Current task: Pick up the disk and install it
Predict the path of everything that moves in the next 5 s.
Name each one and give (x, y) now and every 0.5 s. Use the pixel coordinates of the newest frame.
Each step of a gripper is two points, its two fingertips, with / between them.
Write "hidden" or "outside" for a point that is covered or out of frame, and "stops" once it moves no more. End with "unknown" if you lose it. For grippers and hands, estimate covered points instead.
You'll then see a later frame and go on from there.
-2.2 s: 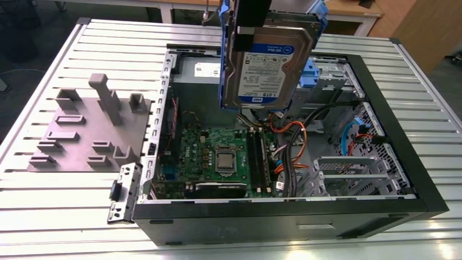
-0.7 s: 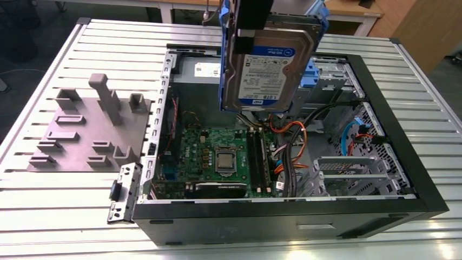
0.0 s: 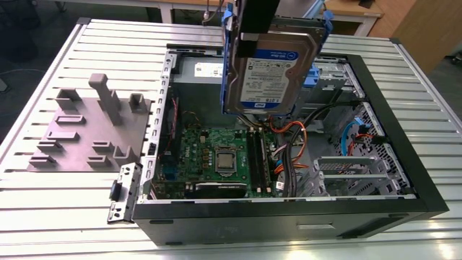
hard disk in blue caddy: (269, 69) (276, 70) (280, 73) (281, 77) (281, 78) (282, 78) (287, 79) (293, 79) (295, 84) (296, 87) (297, 89)
gripper: (242, 41)/(243, 55) (252, 43)/(253, 56) (252, 46)/(254, 60) (253, 50)/(255, 64) (253, 51)/(255, 65) (253, 51)/(255, 65) (261, 51)/(264, 66) (267, 53)/(269, 67) (268, 57)/(270, 72) (268, 61)/(271, 77) (269, 62)/(271, 77)

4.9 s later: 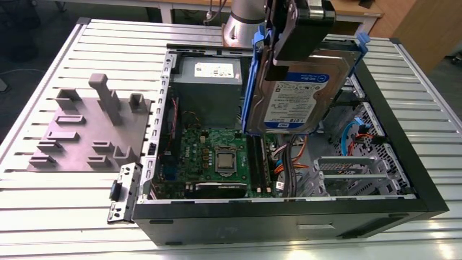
hard disk in blue caddy: (297, 89) (297, 89) (297, 89) (299, 90) (303, 92) (308, 94) (313, 97) (319, 102) (325, 107) (331, 112) (334, 114)
gripper: (269, 62)/(271, 77) (269, 62)/(271, 77) (269, 62)/(271, 77) (269, 62)/(272, 77) (269, 65)/(272, 81) (275, 67)/(278, 83) (289, 69)/(293, 85) (297, 72)/(302, 88) (299, 80)/(304, 97) (307, 84)/(312, 101) (317, 90)/(323, 107)

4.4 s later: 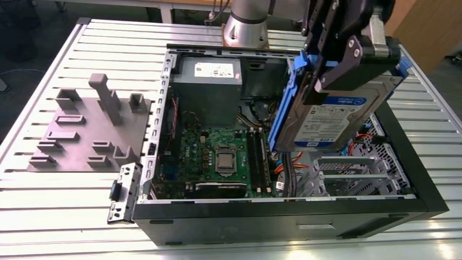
hard disk in blue caddy: (330, 111) (333, 113) (336, 115) (340, 118) (343, 120) (347, 121) (356, 123) (364, 124) (371, 126) (374, 127) (376, 129)
gripper: (305, 83)/(310, 101) (315, 88)/(321, 106) (320, 93)/(326, 111) (320, 94)/(327, 112) (320, 94)/(327, 112) (324, 94)/(330, 112) (335, 96)/(342, 113) (343, 98)/(351, 116) (351, 100)/(359, 118) (358, 102)/(367, 119) (362, 103)/(370, 121)

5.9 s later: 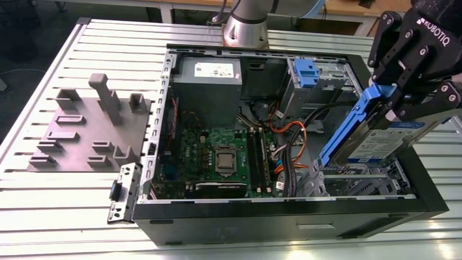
hard disk in blue caddy: (381, 132) (380, 134) (379, 135) (378, 137) (378, 139) (368, 148) (359, 157) (349, 167) (340, 176) (336, 180) (336, 180)
gripper: (367, 107)/(376, 124) (367, 109)/(375, 126) (366, 111)/(375, 128) (367, 113)/(375, 130) (366, 115)/(374, 132) (365, 117)/(373, 134) (365, 117)/(373, 134) (365, 117)/(373, 134) (365, 117)/(373, 135) (361, 119)/(371, 140) (358, 123)/(368, 144)

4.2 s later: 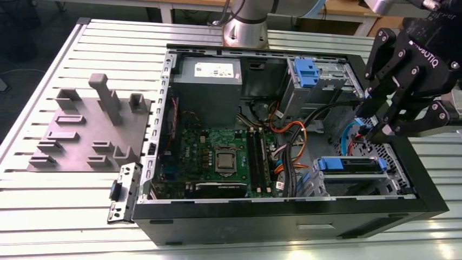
gripper: (363, 116)/(374, 138) (360, 120)/(370, 142) (357, 125)/(366, 145) (356, 135)/(359, 144) (354, 143)/(355, 143) (351, 146)/(352, 147) (350, 148)/(350, 148) (350, 148)/(350, 148) (350, 148)/(350, 149) (348, 151)/(348, 151) (345, 154)/(345, 154)

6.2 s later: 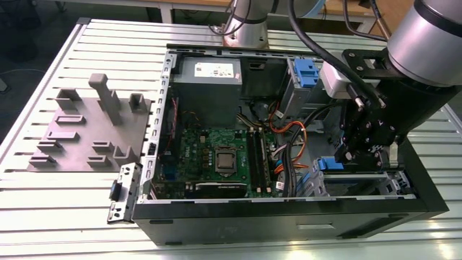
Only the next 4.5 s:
gripper: (342, 159)/(342, 160) (342, 159)/(342, 160) (342, 159)/(342, 160) (347, 159)/(348, 160) (361, 159)/(361, 159) (371, 158)/(371, 158) (375, 156)/(375, 156) (378, 152)/(378, 152) (380, 149)/(380, 149) (382, 148)/(382, 148)

